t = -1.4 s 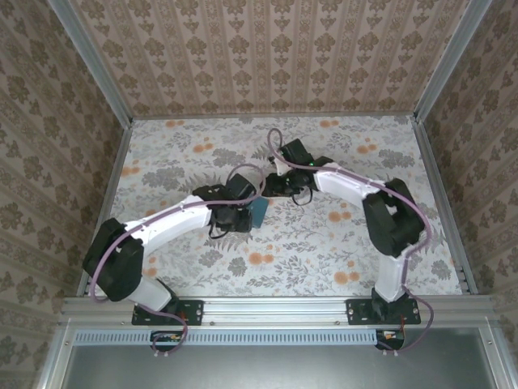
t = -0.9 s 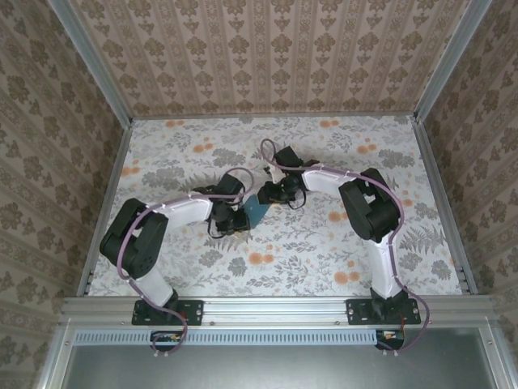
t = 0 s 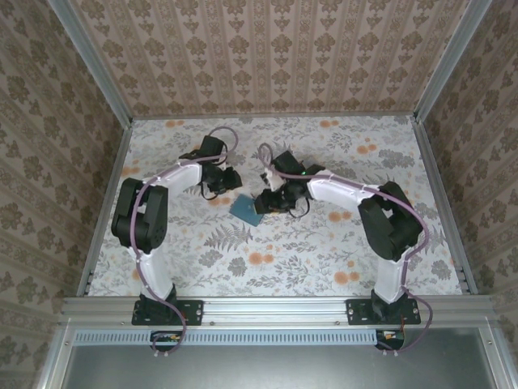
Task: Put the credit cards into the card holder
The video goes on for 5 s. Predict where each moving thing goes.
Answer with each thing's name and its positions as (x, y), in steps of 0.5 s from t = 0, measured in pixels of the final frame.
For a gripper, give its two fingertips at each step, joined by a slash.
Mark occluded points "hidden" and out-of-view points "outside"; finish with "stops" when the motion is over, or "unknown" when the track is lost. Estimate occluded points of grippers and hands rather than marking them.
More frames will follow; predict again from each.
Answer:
teal card holder wallet: (248, 210) (248, 210) (248, 210) (248, 210) (249, 211) (253, 211) (257, 207) (259, 207) stops
robot's left gripper: (233, 188)/(238, 186) (227, 193)/(234, 190) (220, 214)/(227, 210) (220, 213)/(227, 209) (224, 214)/(231, 210) (234, 215)/(241, 211) (244, 204)/(250, 201) (245, 204)/(250, 201) (249, 206)/(255, 203) stops
robot's right gripper: (256, 213)/(265, 212) (252, 193)/(260, 190) (248, 198)/(255, 194) (250, 197)/(255, 195) (254, 196)/(255, 195) (263, 205)/(263, 205) stops

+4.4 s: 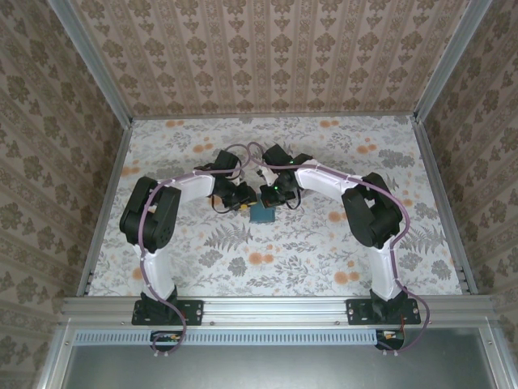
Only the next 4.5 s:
robot's left gripper: (249, 206)/(255, 203) (249, 206)/(255, 203) (249, 206)/(255, 203) (249, 206)/(255, 203) (249, 206)/(255, 203) (243, 194)/(252, 190) (174, 169)/(199, 159) (139, 199)/(166, 186) (138, 197)/(166, 188) (153, 188)/(181, 185)
robot's right gripper: (266, 205)/(267, 205) (265, 206)/(266, 206) (265, 206)/(265, 206) (264, 207)/(265, 207) (264, 208)/(264, 208) (263, 198)/(273, 195) (303, 163)/(331, 157) (368, 172)/(398, 179) (359, 179)/(388, 184) (351, 180)/(380, 183)

